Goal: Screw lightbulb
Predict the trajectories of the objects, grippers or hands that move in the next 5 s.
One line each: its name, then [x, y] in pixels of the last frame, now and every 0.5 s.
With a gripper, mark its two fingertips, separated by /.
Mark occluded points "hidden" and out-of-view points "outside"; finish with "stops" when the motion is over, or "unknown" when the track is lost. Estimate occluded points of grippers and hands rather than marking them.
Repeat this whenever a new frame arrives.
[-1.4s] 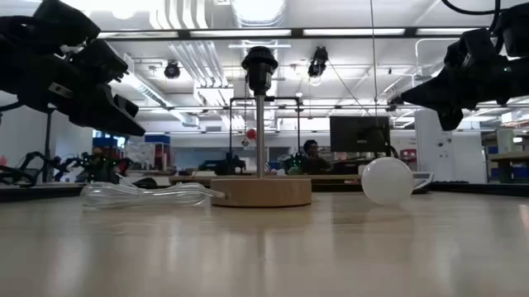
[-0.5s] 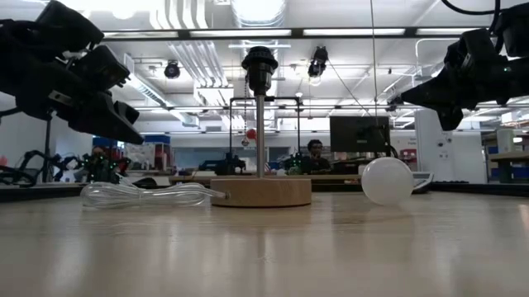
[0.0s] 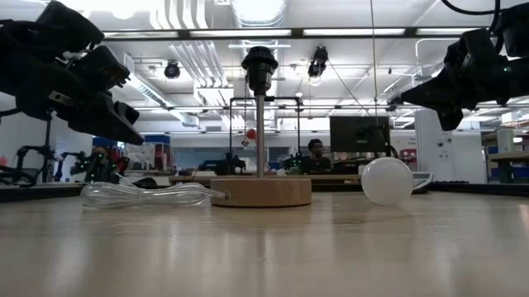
robot's left gripper: [143, 144]/[143, 144] [142, 145]/[142, 145] [163, 101]/[163, 101] [179, 22]/[179, 22] [184, 9]/[184, 9] [197, 28]/[197, 28] outside outside outside outside outside
robot's right gripper: [401, 98]/[401, 99] [401, 98]/[401, 99] [401, 98]/[401, 99] [403, 58]/[402, 58] [411, 50]/[410, 51] [424, 30]/[423, 31] [423, 44]/[422, 45] [408, 24]/[408, 25] [406, 59]/[406, 60] [418, 112]/[418, 112] [411, 100]/[411, 100]

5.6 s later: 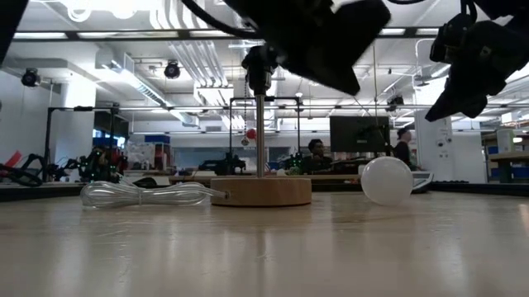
white light bulb: [388, 181] [388, 181] [388, 181] [388, 181] [389, 181] [391, 181] [385, 181] [379, 181] [369, 181] stops
robot's left gripper: [356, 88]/[356, 88] [387, 109]/[387, 109] [384, 122]/[402, 117] [371, 131]/[402, 122] [376, 158]/[405, 153] [392, 169]/[421, 161] [391, 156]/[418, 148] [373, 159]/[404, 154] [368, 180]/[401, 175] [367, 183]/[398, 182] [369, 188]/[397, 187]

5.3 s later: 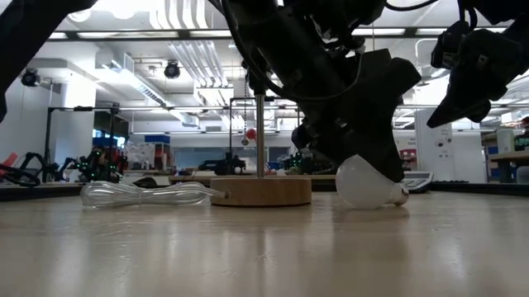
white light bulb: [369, 181] [357, 143] [330, 101] [232, 53] [174, 17] hidden hidden [188, 48] [176, 79] [160, 118] [112, 171]
robot's left gripper: [372, 178]/[399, 177] [362, 167]/[386, 165] [343, 89]/[356, 75] [242, 68]/[227, 49] [191, 20]/outside outside outside [211, 29]/[217, 31] [196, 50]/[205, 54] [176, 120]/[186, 117] [131, 176]/[144, 175]
robot's right gripper: [430, 126]/[430, 126] [430, 126]/[430, 127] [427, 120]/[427, 121] [419, 105]/[419, 105] [412, 119]/[411, 119] [398, 126]/[398, 127] [399, 131]/[398, 131] [399, 132]/[399, 132] [400, 132]/[400, 133] [402, 133]/[402, 133] [404, 136]/[404, 136]

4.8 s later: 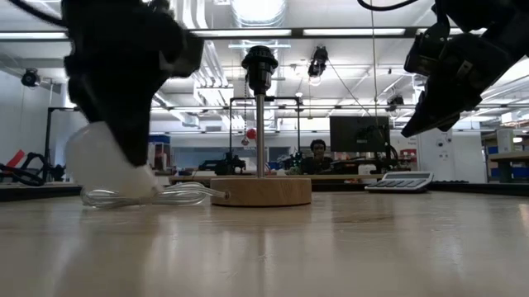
white light bulb: [107, 163] [107, 175] [98, 183] [102, 185] [105, 185] [147, 147] [186, 95] [217, 39] [246, 16] [248, 20] hidden
robot's left gripper: [129, 164]/[141, 163] [135, 186]/[148, 186] [139, 197]/[147, 196] [145, 195]/[159, 194] [149, 199]/[160, 198] [174, 180]/[180, 176] [252, 61]/[257, 57] [258, 9]/[261, 10] [282, 10]/[274, 26] [288, 41]/[271, 59] [277, 16]/[262, 36]
robot's right gripper: [403, 135]/[403, 135] [404, 136]/[404, 137] [405, 137]/[405, 137] [406, 139]/[406, 139] [416, 154]/[415, 155] [415, 154]/[415, 154] [415, 153]/[415, 154] [402, 129]/[401, 130] [400, 121]/[399, 122] [396, 98]/[396, 99] [397, 100]/[396, 101]

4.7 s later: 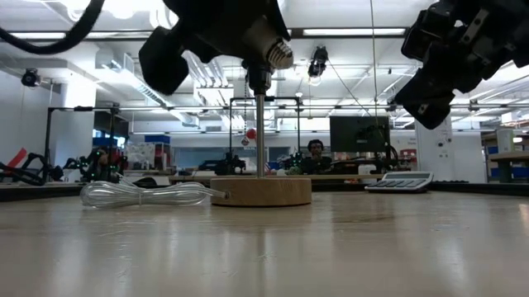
white light bulb: [243, 21] hidden hidden hidden hidden hidden hidden [204, 26] [228, 19] [240, 18] [236, 24]
robot's left gripper: [285, 38]/[269, 57] outside outside outside outside outside outside [247, 28]/[254, 5] [281, 17]/outside [282, 19]/outside [280, 22]/[287, 2]
robot's right gripper: [396, 99]/[396, 100] [397, 101]/[396, 102] [396, 101]/[396, 102] outside outside outside outside [349, 32]/[348, 33] [328, 2]/[322, 10] outside/[289, 15] [294, 0]/[283, 20]

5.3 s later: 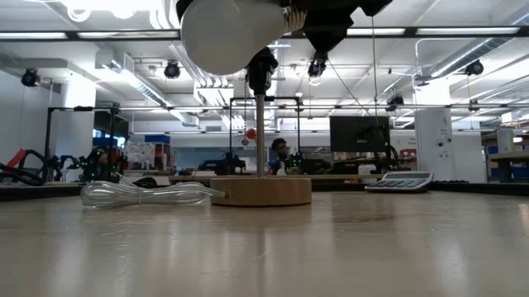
white light bulb: [236, 26] hidden hidden hidden hidden hidden hidden hidden [246, 0] [245, 6] [244, 16]
robot's left gripper: [282, 21]/outside outside outside outside outside outside outside outside outside [255, 12]/outside [252, 42]/[257, 27]
robot's right gripper: [295, 5]/[287, 18] [319, 55]/[312, 64] outside/[353, 6] outside outside outside outside outside [369, 11]/[358, 29] [382, 49]/[375, 61] [383, 51]/[375, 63]

